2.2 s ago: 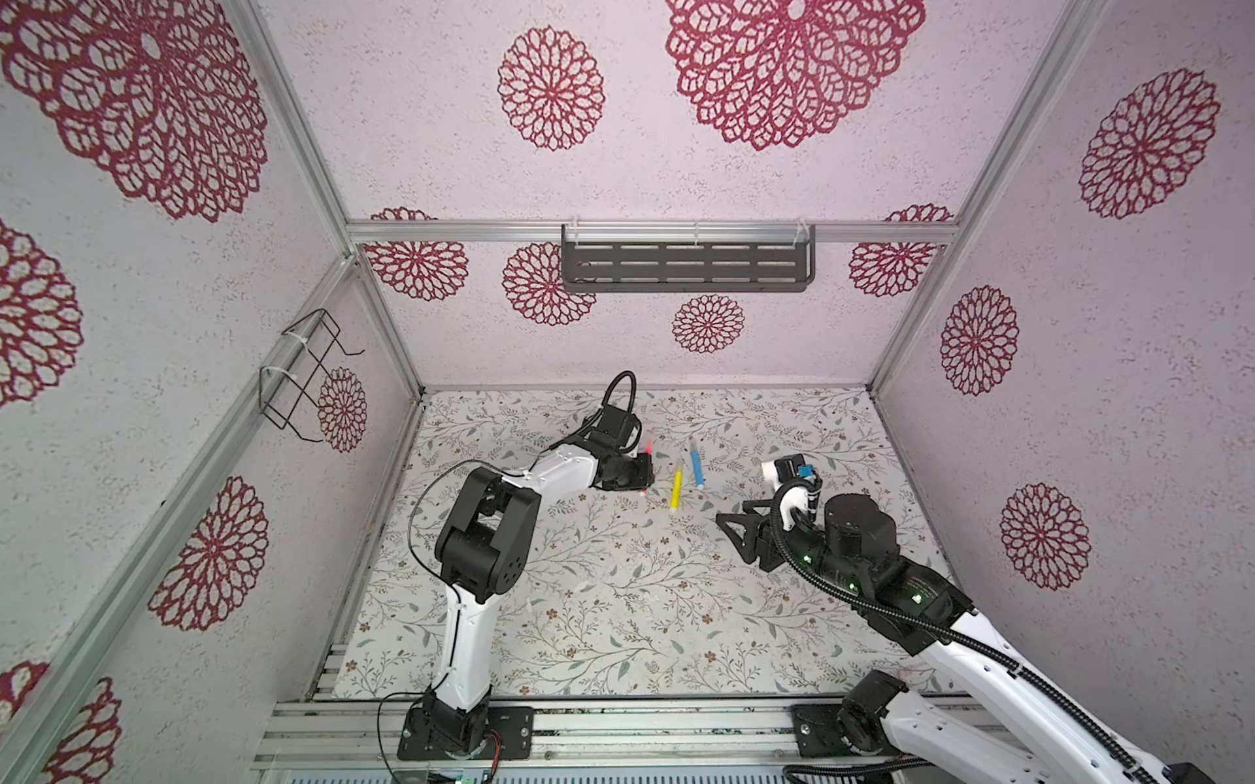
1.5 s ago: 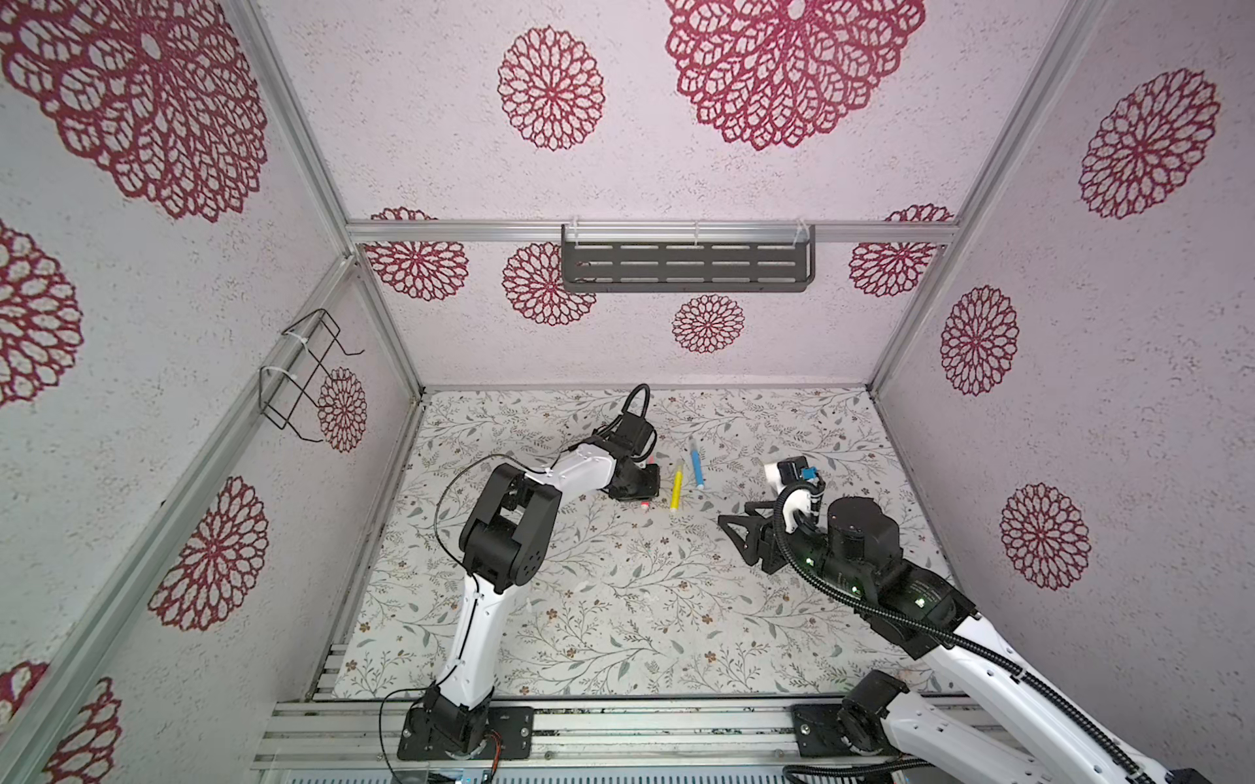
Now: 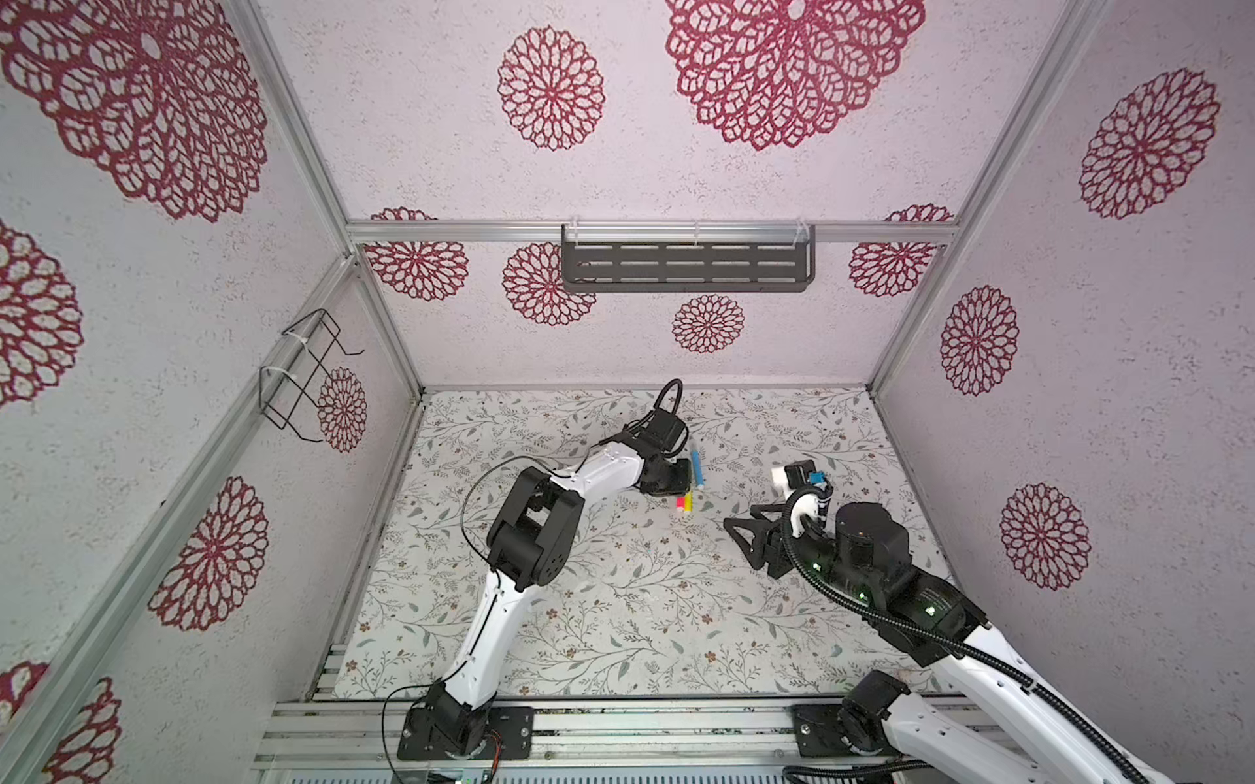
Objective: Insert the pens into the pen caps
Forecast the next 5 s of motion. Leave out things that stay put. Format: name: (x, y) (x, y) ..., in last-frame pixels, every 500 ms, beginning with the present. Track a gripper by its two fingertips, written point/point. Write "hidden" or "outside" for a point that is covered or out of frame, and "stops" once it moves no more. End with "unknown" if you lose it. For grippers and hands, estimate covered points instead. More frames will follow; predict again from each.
white marker pen: hidden hidden hidden hidden hidden hidden (514, 482) (514, 482) (516, 483) (527, 485) (543, 492)
robot's left gripper: (680, 490)/(689, 489) (690, 490)/(700, 489) (673, 482)/(683, 481) (586, 453)/(602, 449) (521, 471)/(540, 463) (520, 486)/(540, 478) (523, 488)/(542, 481) (520, 485)/(540, 479) (520, 490)/(539, 484) (530, 494)/(548, 489) (540, 500)/(552, 498)

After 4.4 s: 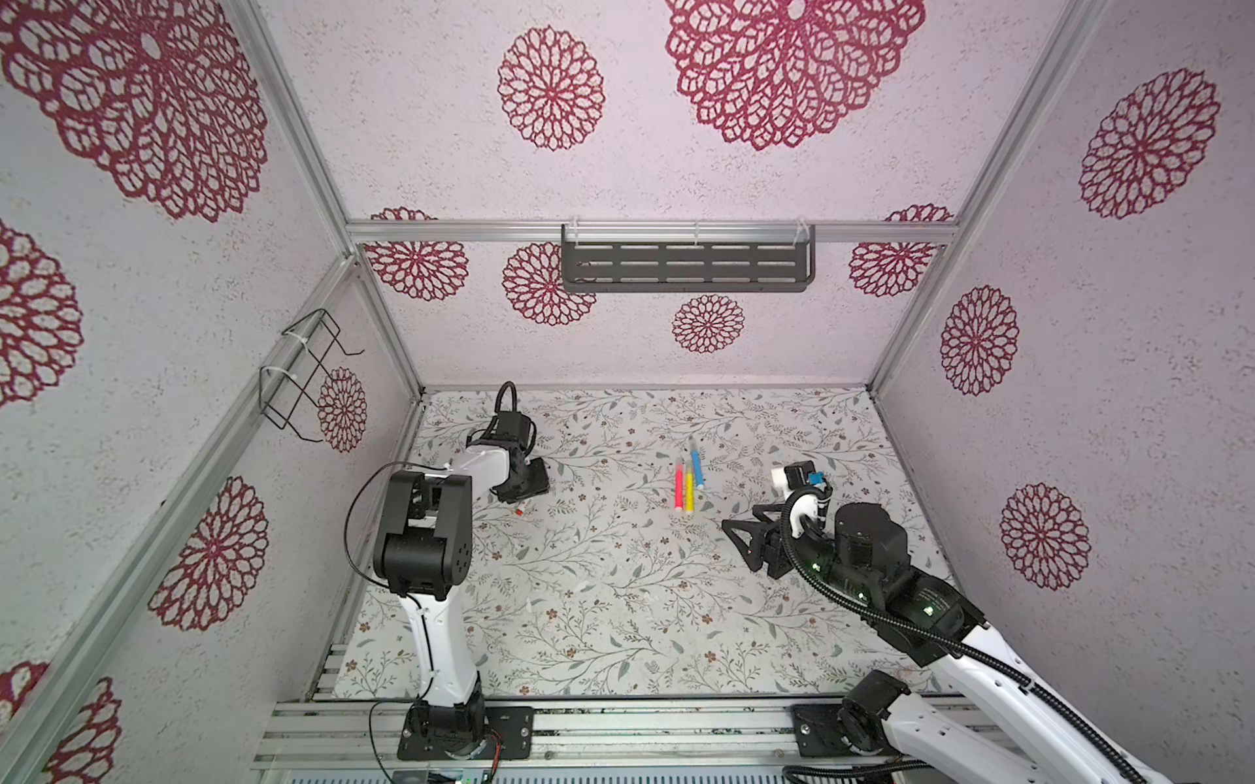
white marker pen: (524, 484) (540, 491) (560, 494) (599, 486) (639, 492) (656, 494) (661, 496) (666, 499) (670, 501) stops
robot's left gripper: (527, 494)/(545, 488) (538, 499)/(553, 497) (553, 513)/(560, 512) (600, 487)/(607, 487) (640, 500)/(646, 501) (655, 504)/(661, 506) (661, 506)/(667, 508) (665, 505)/(671, 508) (671, 509)/(677, 512) (678, 513)/(684, 516) (674, 513)/(691, 521)
robot's right gripper: (723, 524)/(752, 510) (721, 524)/(750, 511) (725, 525)/(755, 511) (716, 527)/(745, 514) (692, 526)/(717, 514) (677, 512)/(698, 504) (671, 506)/(691, 499) (669, 501)/(688, 495) (667, 495)/(681, 490) stops

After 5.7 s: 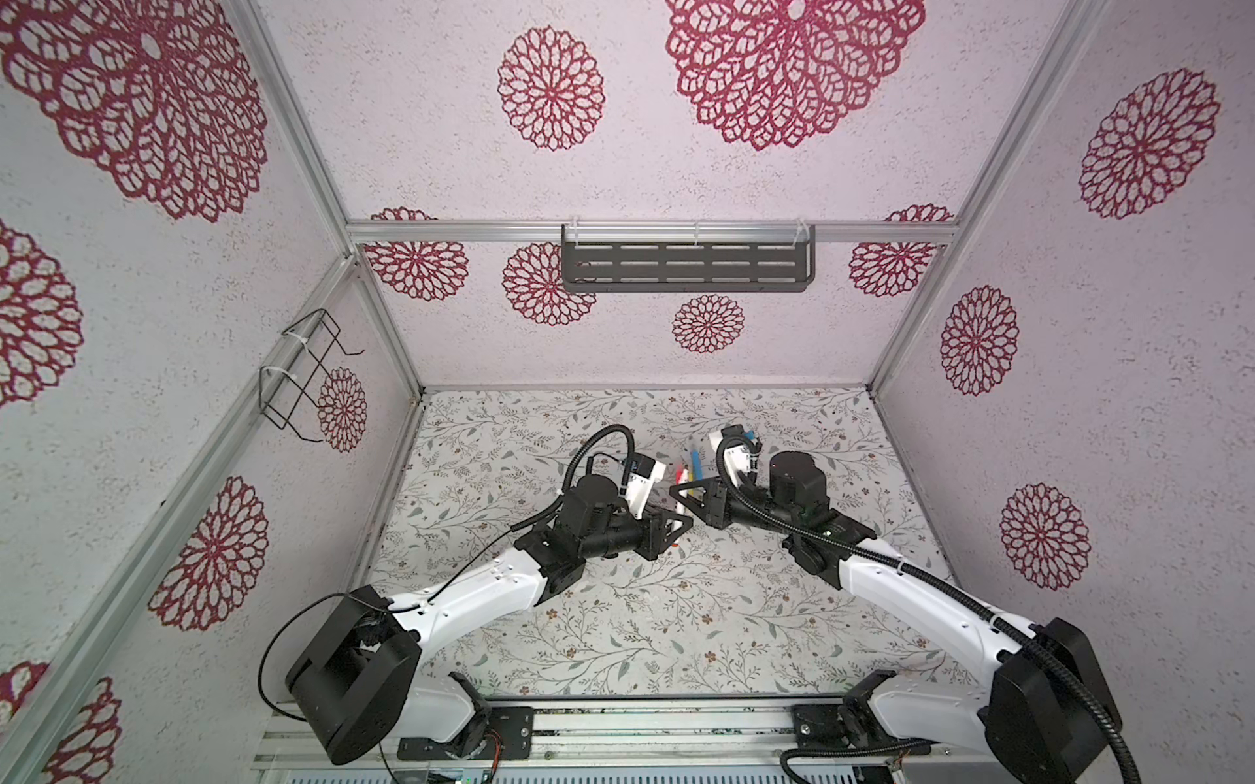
white marker pen: (677, 506) (673, 500) (657, 503) (646, 512) (643, 515) (643, 515) (643, 515) (645, 515) (678, 522) (711, 522) (720, 519)
red pen cap: hidden hidden (804, 527) (804, 527) (804, 527) (804, 527) (804, 527) (806, 521) (773, 478) (758, 453) (744, 457)
robot's left gripper: (684, 520)/(692, 523) (679, 512)/(685, 515) (660, 516)/(666, 518) (649, 529)/(656, 531) (648, 531)/(654, 533) (648, 531)/(654, 533) (648, 531)/(654, 533) (651, 531)/(657, 533) (675, 533)/(681, 536) (716, 540)/(722, 544) (725, 535)/(731, 539)
robot's right gripper: (672, 489)/(676, 488) (675, 486)/(689, 482) (741, 464)/(765, 472) (791, 491)/(817, 504) (794, 517)/(821, 525) (795, 521)/(815, 526) (799, 523)/(812, 526) (802, 517)/(809, 519) (768, 471)/(774, 472) (761, 439)/(765, 439) (744, 443)/(748, 443)

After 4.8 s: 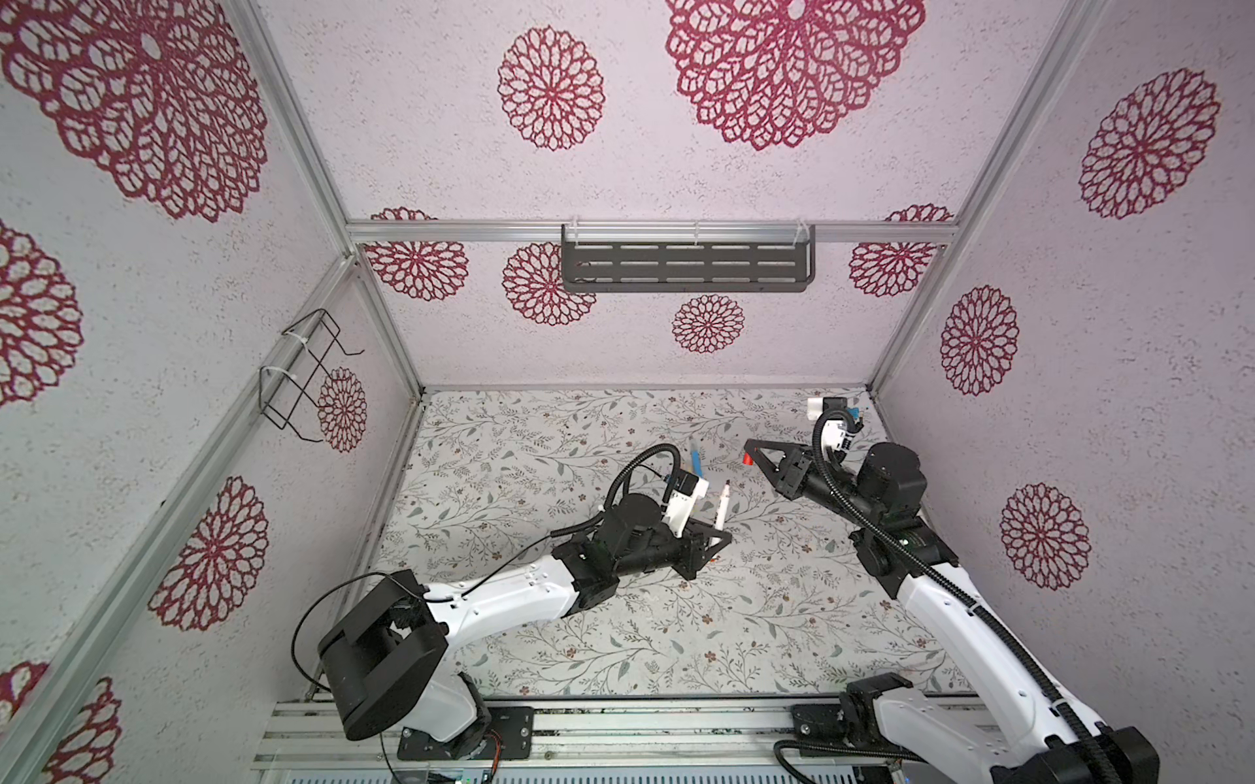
white marker pen: (720, 519) (720, 519) (720, 518) (720, 516) (718, 517) (714, 521) (704, 504) (697, 495) (698, 500) (699, 508) (701, 513)
red pen cap: (747, 455) (737, 461) (730, 466) (727, 471) (724, 477) (720, 484) (709, 470) (700, 460) (701, 465) (704, 471) (707, 476)
robot's left gripper: (724, 535)/(730, 540) (725, 535)/(731, 540) (724, 533)/(731, 537) (724, 531)/(730, 535) (722, 528)/(728, 532) (720, 528)/(727, 533) (712, 526)/(719, 531) (705, 511)/(711, 515) (704, 514)/(710, 518) (705, 522)/(712, 526) (706, 524)/(713, 529)
robot's right gripper: (747, 444)/(751, 444) (736, 452)/(739, 451) (729, 456)/(732, 455) (726, 459)/(728, 458) (723, 465)/(726, 463) (721, 472)/(724, 470) (713, 482)/(717, 478) (705, 496)/(714, 488) (706, 446)/(722, 434) (694, 453)/(710, 444) (696, 457)/(705, 452)

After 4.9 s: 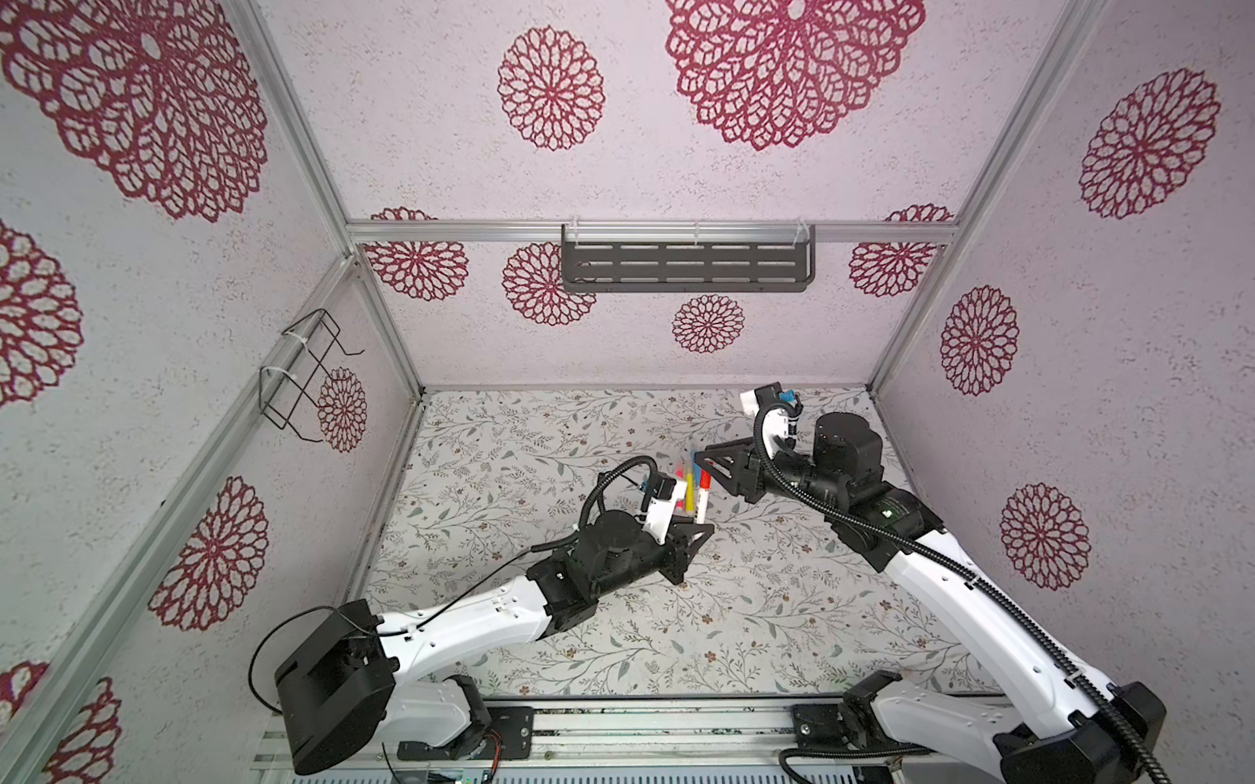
white marker pen: (700, 514) (706, 511) (709, 514) (710, 522) (705, 531) (696, 538) (687, 537) (688, 538) (681, 536) (673, 533) (665, 527)
red pen cap: (706, 476) (711, 475) (716, 479) (718, 488) (714, 497) (707, 502) (699, 502) (695, 503) (690, 501) (684, 498) (678, 496)
robot's left gripper: (705, 524)/(712, 529) (709, 522)/(716, 527) (713, 525)/(721, 530) (715, 533)/(721, 538) (709, 542)/(713, 548) (706, 548)/(709, 553) (688, 545)/(693, 550) (692, 547)/(697, 551) (697, 546)/(700, 551) (676, 537)/(680, 542) (667, 531)/(672, 536)
robot's right gripper: (695, 457)/(705, 451) (698, 460)/(704, 456) (705, 466)/(710, 463) (706, 476)/(710, 473) (701, 486)/(704, 481) (697, 492)/(699, 487) (687, 492)/(690, 488) (683, 495)/(687, 491) (680, 495)/(683, 489) (676, 490)/(680, 486) (667, 485)/(672, 482)

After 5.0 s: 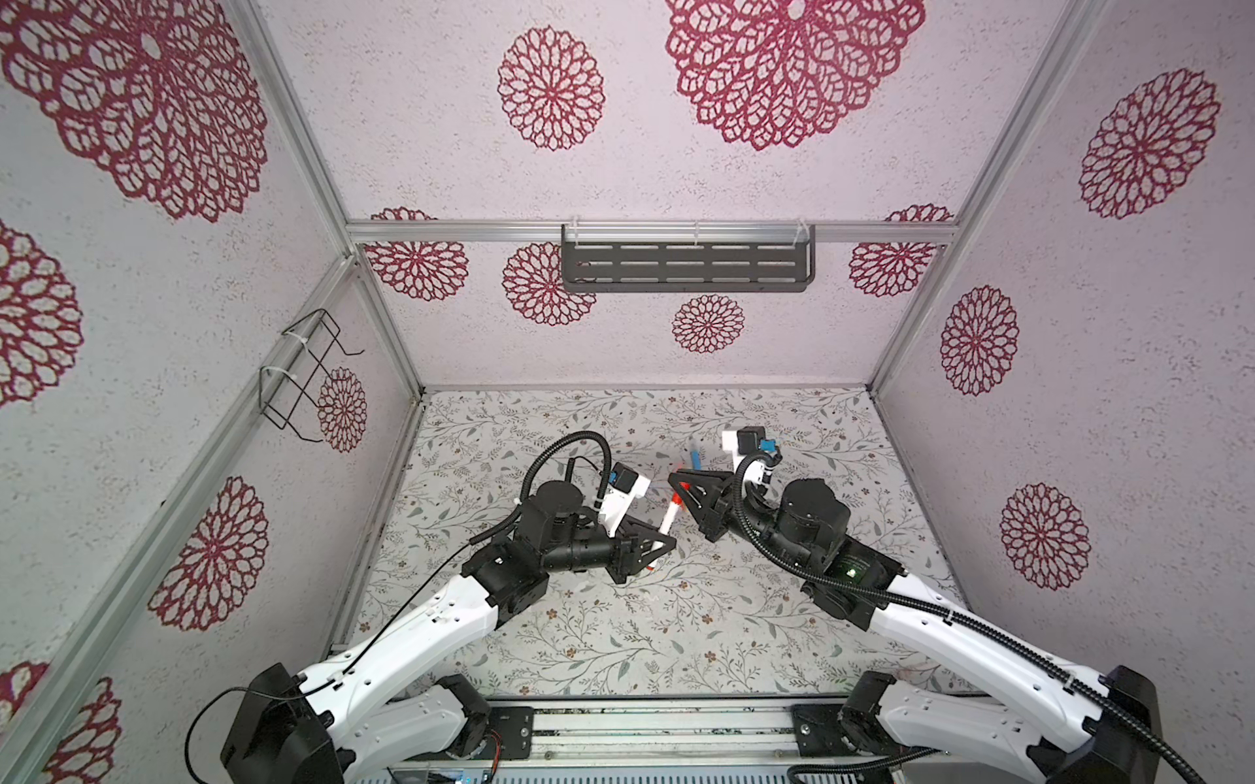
white marker pen: (665, 527) (657, 523) (650, 500) (619, 464) (622, 461) (632, 459) (645, 467) (649, 476) (651, 489) stops
red pen cap: (678, 496) (671, 492) (658, 463) (615, 425) (619, 425) (633, 427) (649, 441) (653, 451) (655, 463) stops
robot's left gripper: (667, 531)/(672, 536) (661, 529)/(666, 534) (651, 493)/(657, 497) (628, 471)/(635, 474) (627, 472)/(633, 475) (637, 469)/(645, 471) (645, 485)/(652, 486) (648, 492)/(656, 492) stops
robot's right gripper: (667, 485)/(672, 482) (660, 481)/(665, 479) (640, 517)/(656, 500) (653, 555)/(667, 526) (663, 540)/(682, 515) (679, 525)/(703, 505) (691, 524)/(716, 506) (701, 524)/(726, 507) stops

